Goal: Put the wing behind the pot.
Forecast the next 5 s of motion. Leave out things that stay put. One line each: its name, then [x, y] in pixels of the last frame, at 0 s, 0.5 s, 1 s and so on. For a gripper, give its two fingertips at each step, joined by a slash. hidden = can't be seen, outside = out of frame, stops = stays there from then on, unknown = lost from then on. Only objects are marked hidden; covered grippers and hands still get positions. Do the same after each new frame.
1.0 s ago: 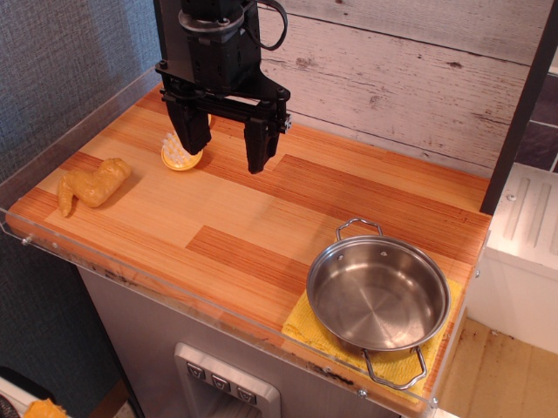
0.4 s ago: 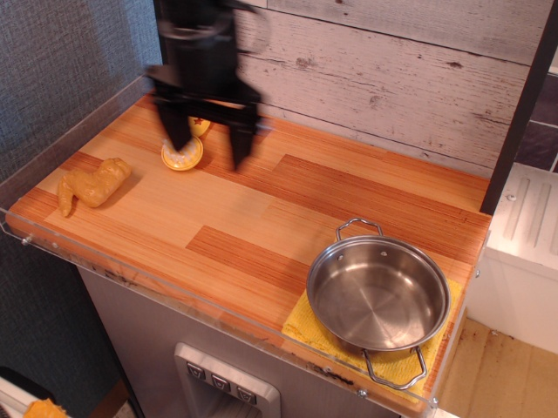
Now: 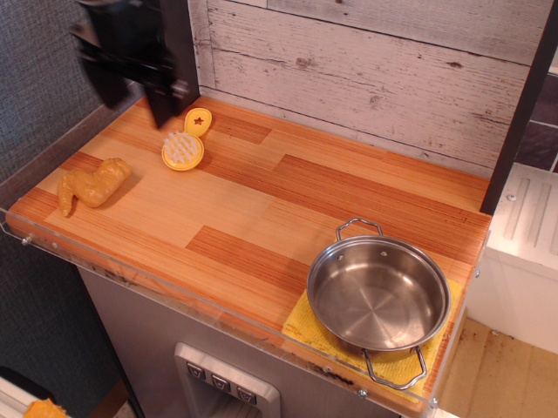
orange-brown toy chicken wing: [93, 185] [93, 185] [93, 185] [93, 186] [93, 192] [82, 152] [139, 118] [273, 135] [350, 180] [378, 194] [372, 200]
black robot gripper: [114, 106]/[163, 127] [88, 144]/[136, 163] [92, 169]/[137, 189] [100, 169]/[139, 187] [110, 172]/[138, 186] [96, 130]/[127, 141] [146, 98]/[180, 104] [273, 114]/[312, 119] [344, 156]/[384, 159] [367, 168]/[412, 171] [352, 155]/[418, 158]

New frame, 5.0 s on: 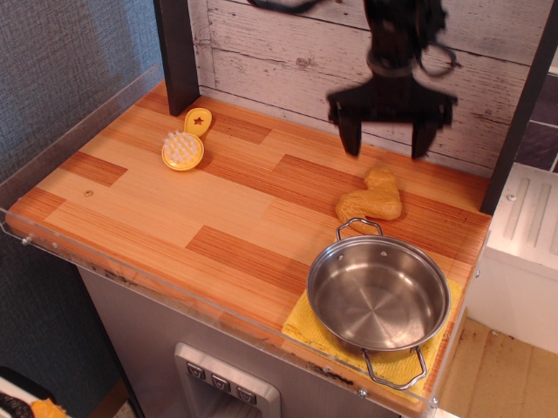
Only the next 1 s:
black robot gripper: [352, 155]/[418, 158] [288, 135]/[352, 145] [223, 115]/[287, 132]

